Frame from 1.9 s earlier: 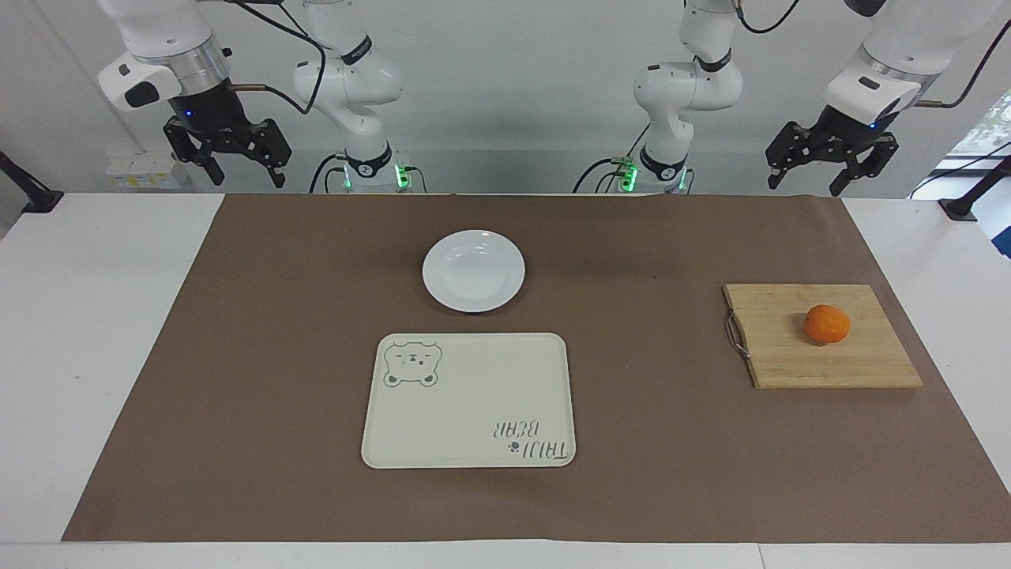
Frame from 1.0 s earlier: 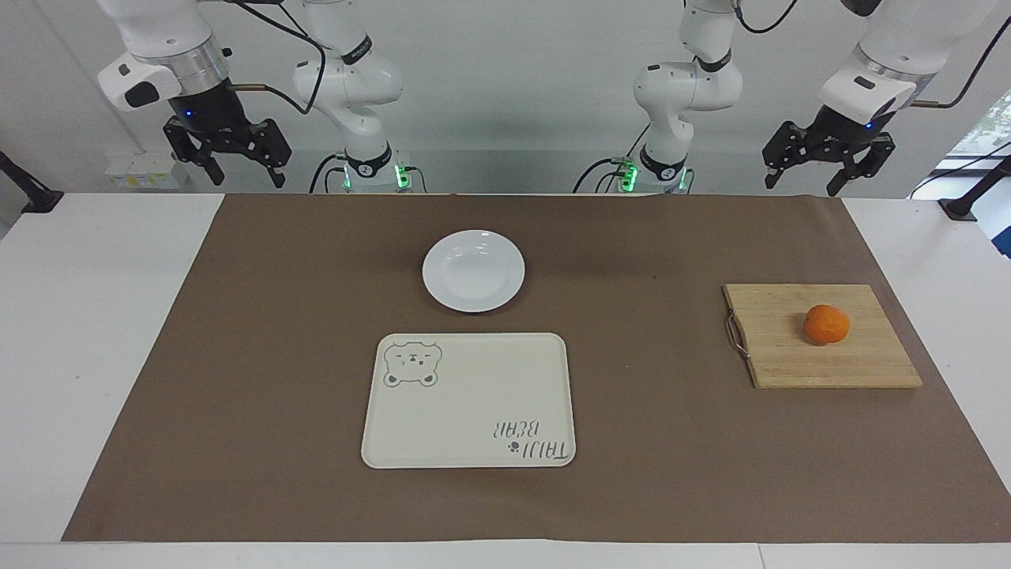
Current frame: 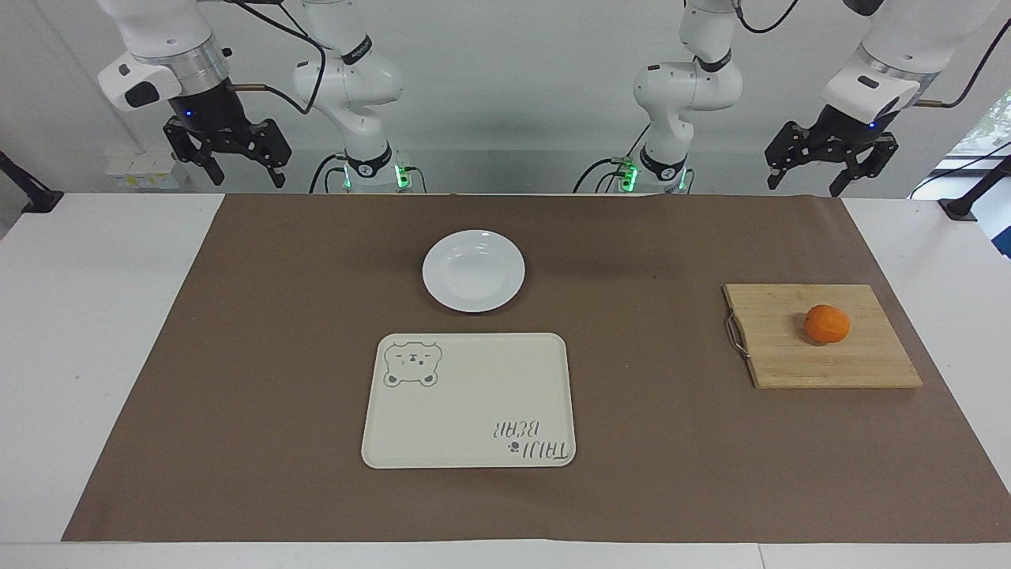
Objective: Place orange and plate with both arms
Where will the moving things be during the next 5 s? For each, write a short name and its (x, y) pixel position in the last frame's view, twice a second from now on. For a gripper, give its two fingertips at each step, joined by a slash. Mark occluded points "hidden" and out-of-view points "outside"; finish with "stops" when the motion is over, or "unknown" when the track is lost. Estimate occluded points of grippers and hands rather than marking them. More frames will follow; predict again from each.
orange: (826, 324) (826, 324) (826, 324) (826, 324) (826, 324) (826, 324) (827, 324) (829, 326) (829, 327) (771, 324) (640, 305)
robot's left gripper: (776, 184)/(834, 190) (778, 185)/(836, 191) (784, 185)/(841, 191) (796, 189)/(853, 195) (825, 226)/(881, 233) (836, 279)/(887, 287) (820, 316)/(868, 326) (811, 321)/(855, 331) (816, 325)/(853, 333) (763, 319)/(803, 330) (623, 304)/(660, 313)

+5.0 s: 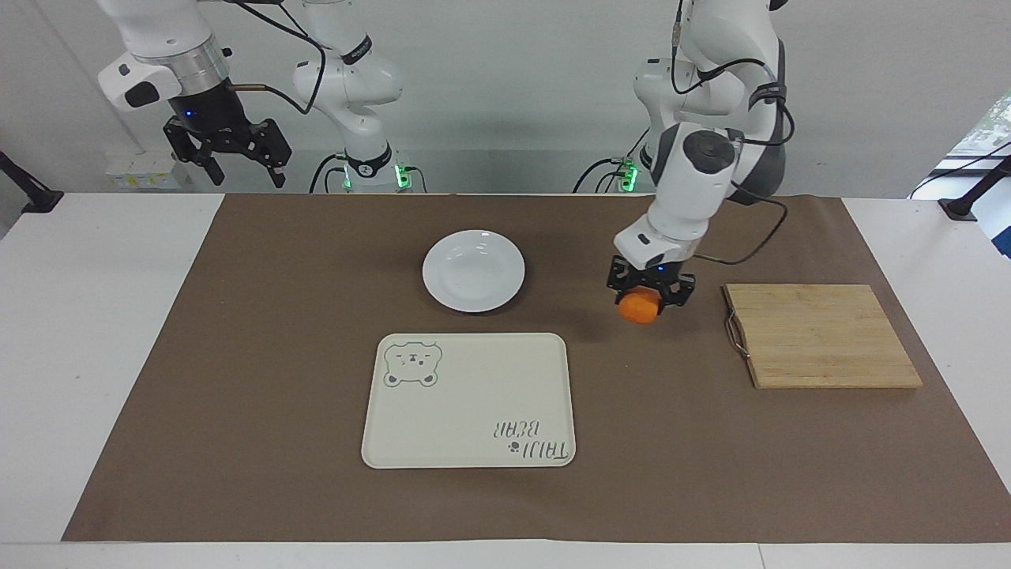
orange: (638, 305) (525, 273) (482, 264) stops
robot's left gripper: (621, 303)/(658, 313) (506, 271)/(539, 281) (463, 261)/(493, 273) (457, 255)/(493, 270) (483, 261)/(524, 274) (587, 292)/(634, 299) (687, 245)/(741, 253) (748, 220)/(806, 226) (752, 223)/(810, 229) (750, 219)/(807, 226) (749, 213)/(806, 220)
robot's right gripper: (222, 180)/(279, 183) (222, 180)/(279, 183) (222, 180)/(279, 183) (222, 180)/(279, 183) (219, 180)/(276, 183) (249, 186)/(303, 183) (298, 211)/(344, 200) (336, 245)/(372, 230) (365, 263)/(394, 246) (392, 265)/(418, 250) (413, 275)/(436, 261)

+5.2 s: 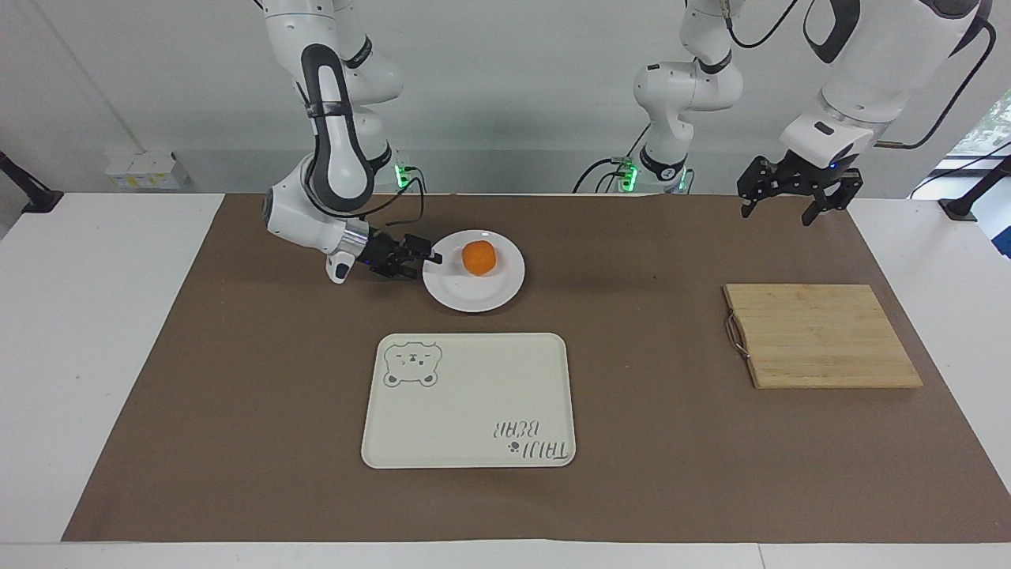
orange: (479, 258) (479, 258) (485, 256) (493, 276) (497, 283) (492, 284) (498, 307) (489, 324) (477, 352) (481, 363) (494, 377)
white plate: (474, 270) (474, 270) (478, 270) (479, 270) (482, 270) (479, 278) (481, 308) (476, 346) (477, 382) (479, 394) (479, 393)
robot's right gripper: (417, 275)/(440, 261) (428, 272)/(451, 259) (438, 271)/(448, 266) (442, 269)/(444, 268) (444, 270)/(446, 269) (439, 277)/(440, 275) (439, 304)/(441, 303) (429, 336)/(431, 335) (432, 377)/(434, 376) stops

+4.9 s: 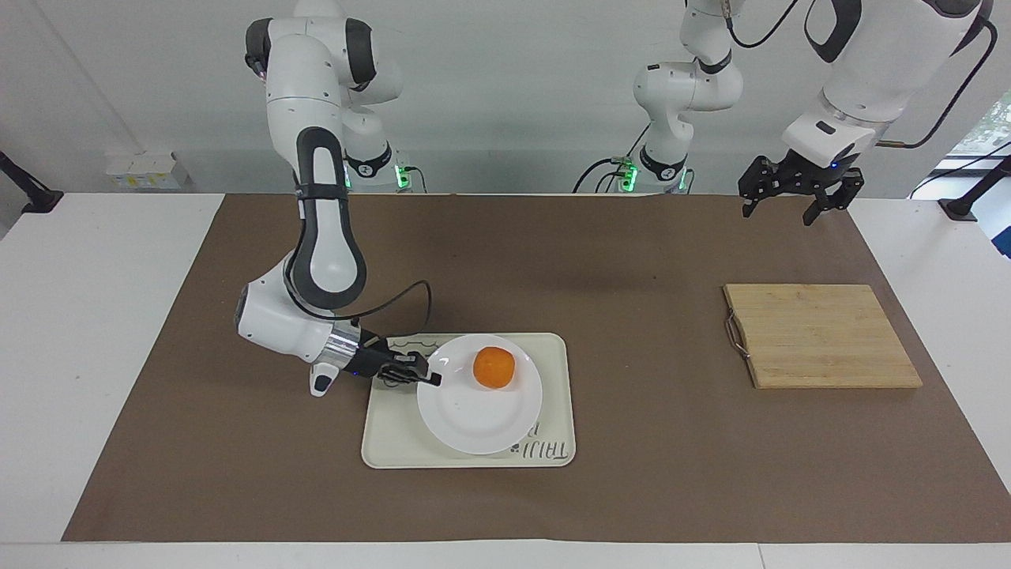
orange: (494, 367) (491, 404) (491, 398) (482, 382) (471, 367) stops
robot's right gripper: (436, 381)/(438, 381) (432, 381)/(434, 380) (417, 381)/(434, 377) (388, 376)/(421, 368) (340, 359)/(386, 353) (271, 317)/(323, 313) (243, 245)/(297, 244) (236, 216)/(290, 216) (230, 203)/(285, 204) (219, 188)/(274, 189) (219, 182)/(275, 183)

